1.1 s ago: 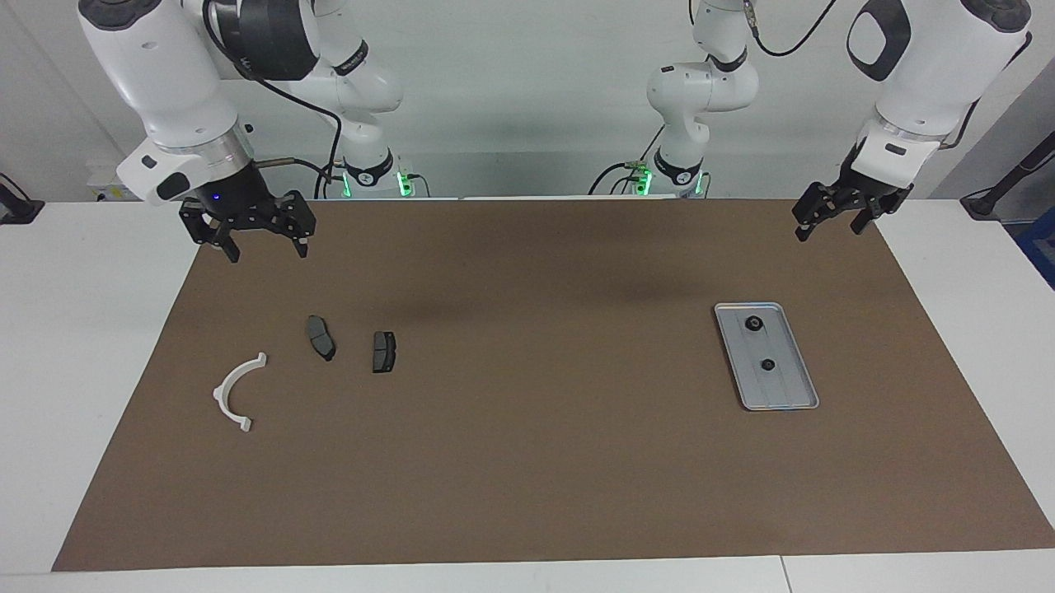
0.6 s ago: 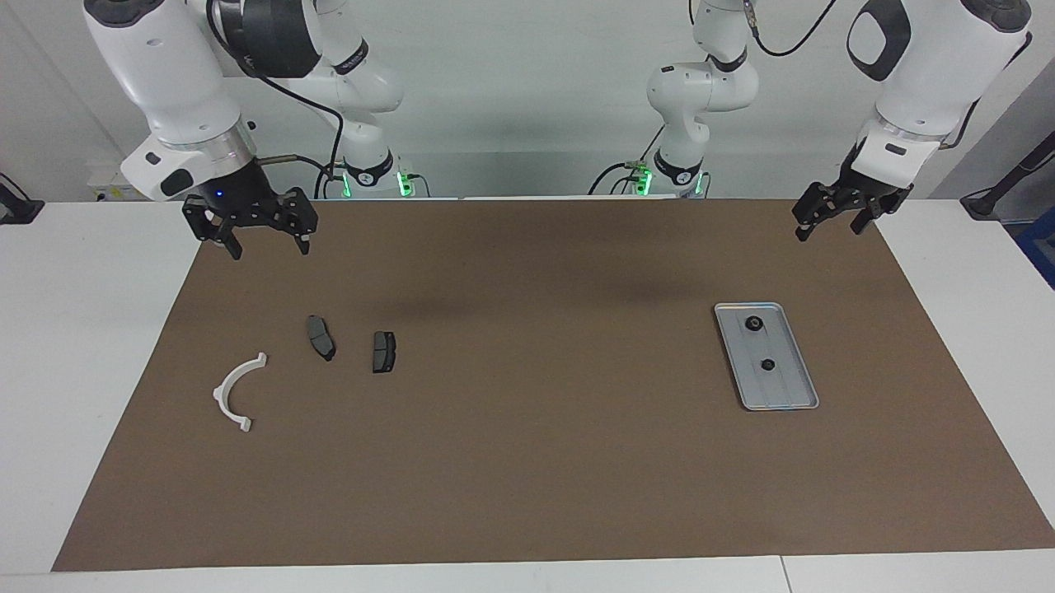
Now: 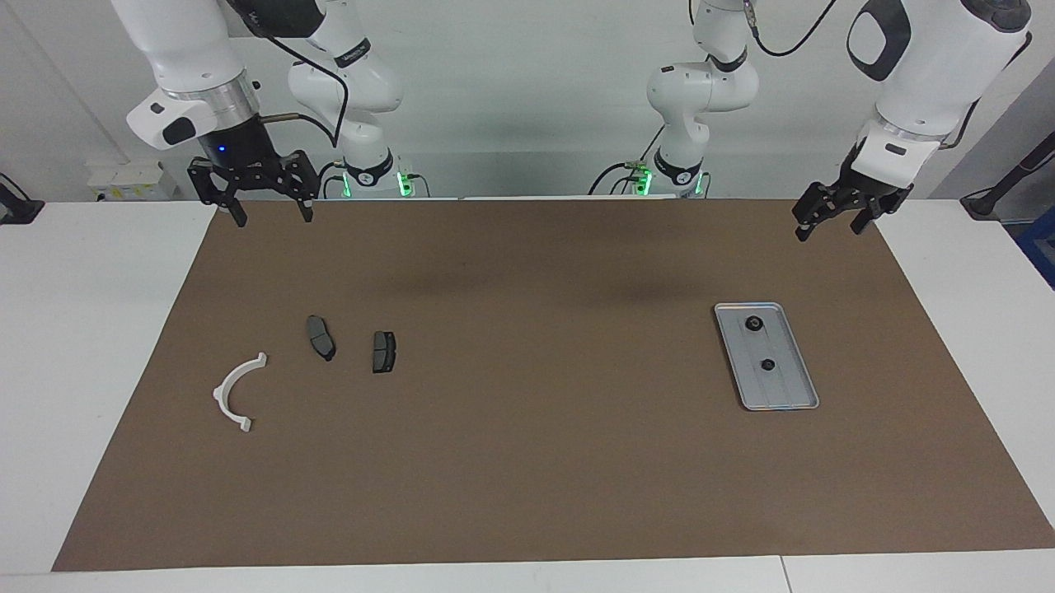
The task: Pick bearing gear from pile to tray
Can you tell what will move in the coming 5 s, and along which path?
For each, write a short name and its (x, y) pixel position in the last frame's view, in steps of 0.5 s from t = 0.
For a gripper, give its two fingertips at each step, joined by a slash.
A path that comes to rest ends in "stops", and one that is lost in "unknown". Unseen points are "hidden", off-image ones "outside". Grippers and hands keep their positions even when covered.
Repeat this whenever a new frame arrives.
robot's right gripper: (245, 222)/(307, 219) (226, 190)/(283, 178) (193, 188)/(257, 179) (199, 189)/(265, 180) (198, 189)/(264, 179) (198, 189)/(263, 179) (204, 187)/(267, 186) (207, 185)/(267, 190) (207, 187)/(267, 189) (207, 187)/(268, 189) (214, 185)/(276, 186)

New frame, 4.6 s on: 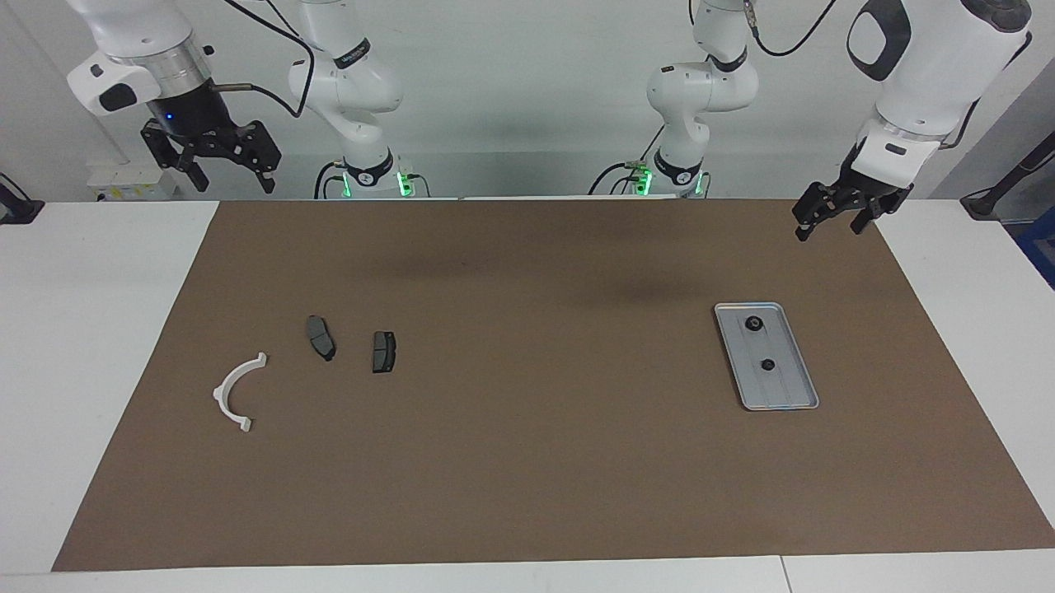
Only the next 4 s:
robot's right gripper: (207, 187)/(268, 189) (215, 185)/(277, 186) (215, 185)/(277, 186) (232, 186)/(295, 185) (235, 187)/(298, 185) (244, 188)/(307, 185) stops

